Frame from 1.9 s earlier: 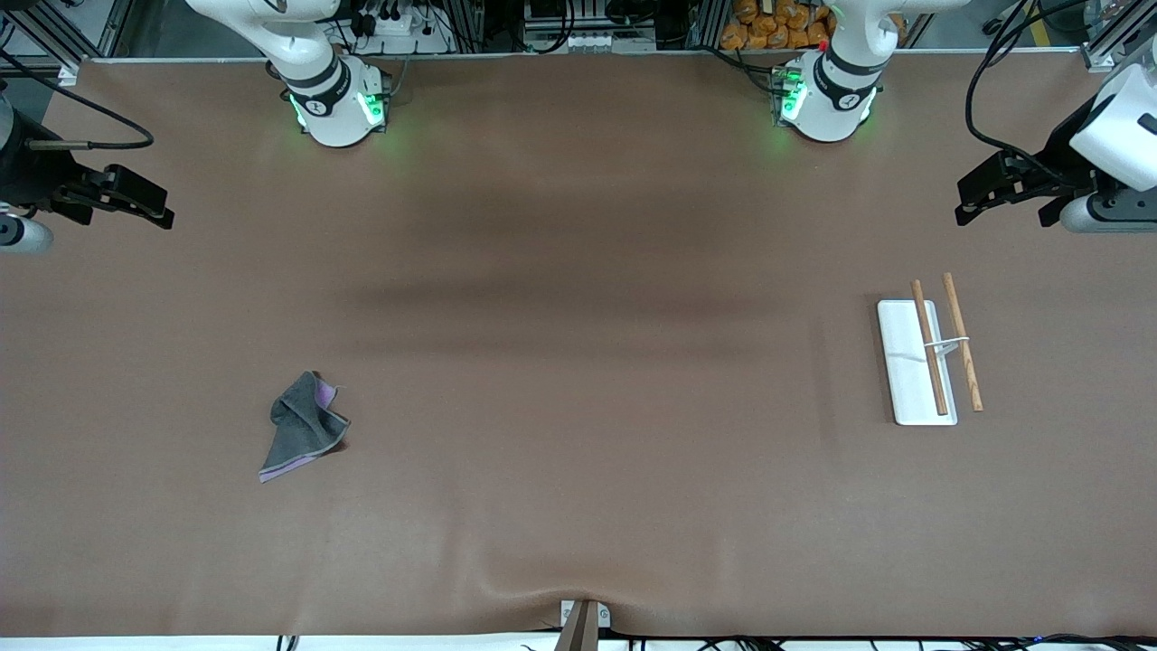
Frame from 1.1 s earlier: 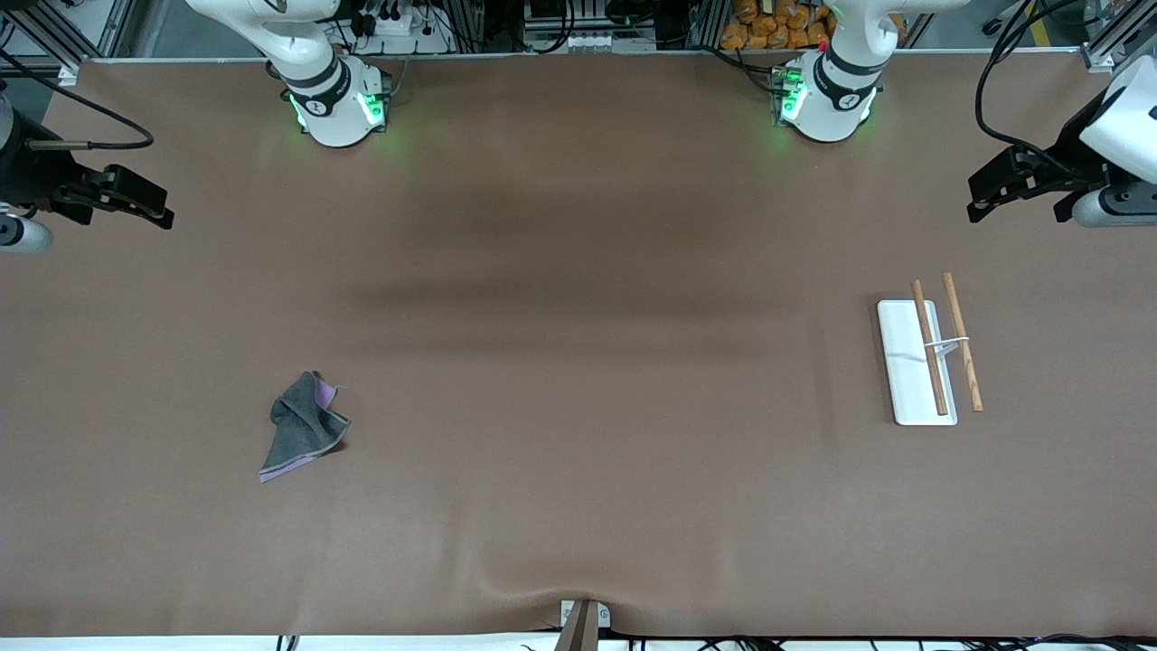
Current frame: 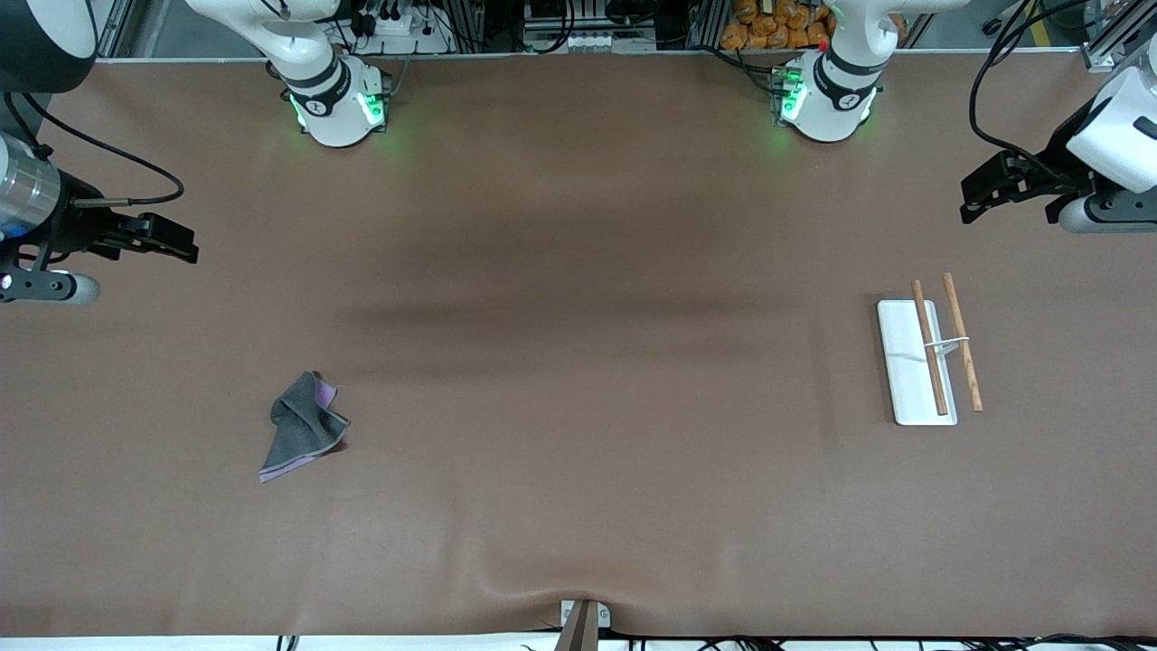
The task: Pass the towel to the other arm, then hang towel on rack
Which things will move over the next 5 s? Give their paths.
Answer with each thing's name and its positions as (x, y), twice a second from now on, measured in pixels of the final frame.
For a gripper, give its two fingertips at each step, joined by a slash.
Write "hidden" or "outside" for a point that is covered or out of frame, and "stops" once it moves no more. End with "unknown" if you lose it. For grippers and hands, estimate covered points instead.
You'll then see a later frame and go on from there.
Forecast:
gray and purple towel: (304, 425) (304, 425) (304, 425) (304, 425) (304, 425) (304, 425) (304, 425) (304, 425) (306, 422) (317, 410) (384, 355)
robot's left gripper: (966, 217)/(1044, 216) (966, 217)/(1044, 216) (966, 217)/(1044, 216) (966, 218)/(1044, 217) (965, 218)/(1043, 217) (964, 219)/(1041, 218) (964, 219)/(1041, 218) (960, 224)/(1036, 223) (955, 230)/(1030, 230) (958, 231)/(1033, 230) (942, 247)/(1014, 246)
robot's right gripper: (122, 253)/(193, 255) (142, 273)/(211, 273) (234, 370)/(297, 360) (277, 439)/(335, 427) (261, 440)/(314, 431) (286, 429)/(335, 423) (289, 430)/(335, 423) (299, 425)/(330, 421) (311, 422)/(321, 421) (317, 409)/(318, 409) (324, 368)/(325, 368)

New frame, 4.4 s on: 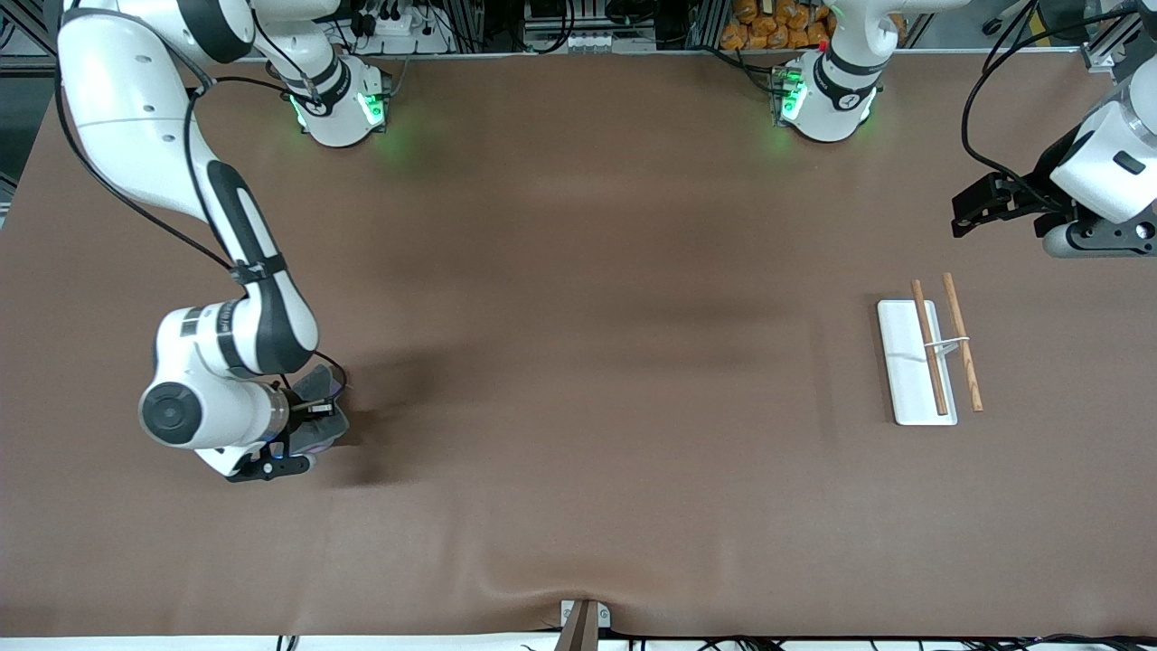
gray and purple towel: (309, 416) (377, 362) (444, 308) (508, 279) (605, 270) (681, 288) (697, 303) (692, 306) (680, 309) (687, 308) (702, 316)
robot's left gripper: (958, 231)/(1033, 230) (945, 243)/(1017, 242) (924, 285)/(993, 285) (877, 330)/(935, 327) (774, 348)/(820, 323) (736, 341)/(768, 300) (716, 328)/(738, 276) (717, 315)/(737, 259) (706, 292)/(719, 259) (714, 279)/(715, 278) (757, 299)/(757, 298)
robot's right gripper: (317, 412)/(318, 412) (318, 376)/(319, 376) (408, 308)/(409, 309) (483, 265)/(484, 266) (602, 247)/(602, 248) (673, 277)/(673, 278) (688, 286)/(688, 287) (688, 287)/(688, 288) stops

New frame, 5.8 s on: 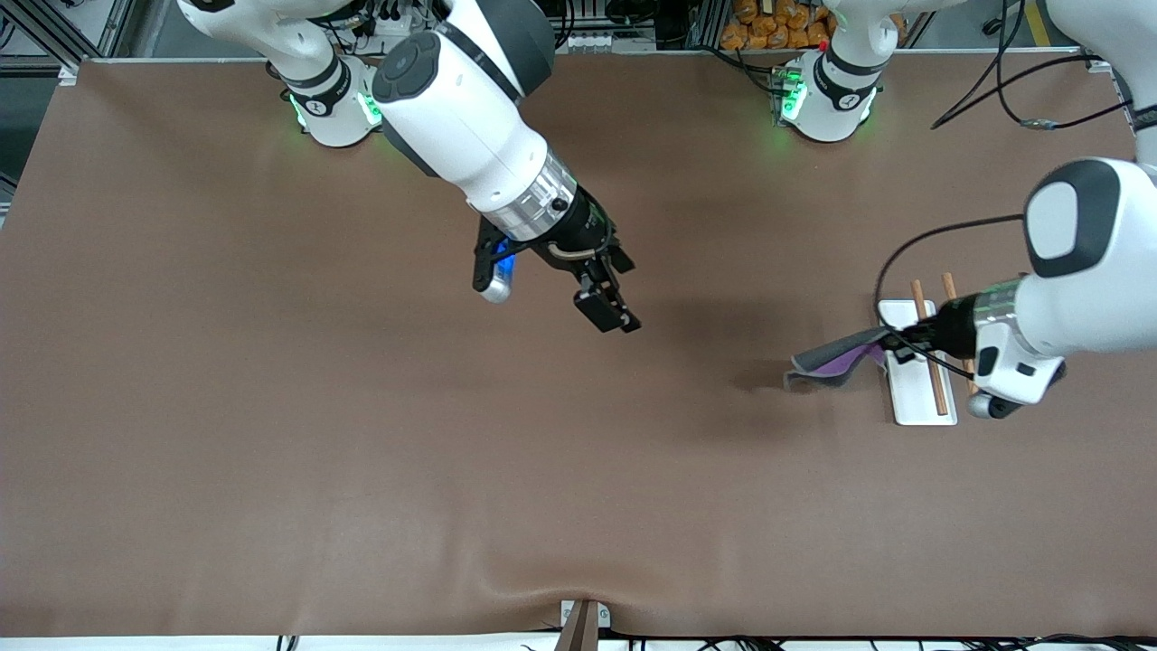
gray and purple towel: (835, 360) (895, 353) (944, 343) (949, 334) (933, 340) stops
robot's left gripper: (883, 342)/(884, 342) (955, 350)/(956, 350) (1021, 326)/(1022, 326) (1043, 316)/(1047, 316) (1028, 315)/(1063, 320) (1043, 329)/(1092, 332) (1017, 316)/(1084, 311) (1035, 310)/(1111, 306) (1011, 260)/(1089, 256) (1003, 242)/(1080, 237) (994, 231)/(1071, 227)
robot's right gripper: (629, 272)/(634, 326) (561, 280)/(567, 339) (464, 261)/(504, 305) (296, 291)/(359, 308) (118, 343)/(192, 328) (52, 276)/(132, 254) (114, 235)/(193, 226) (110, 236)/(188, 229) (94, 245)/(172, 235) stops

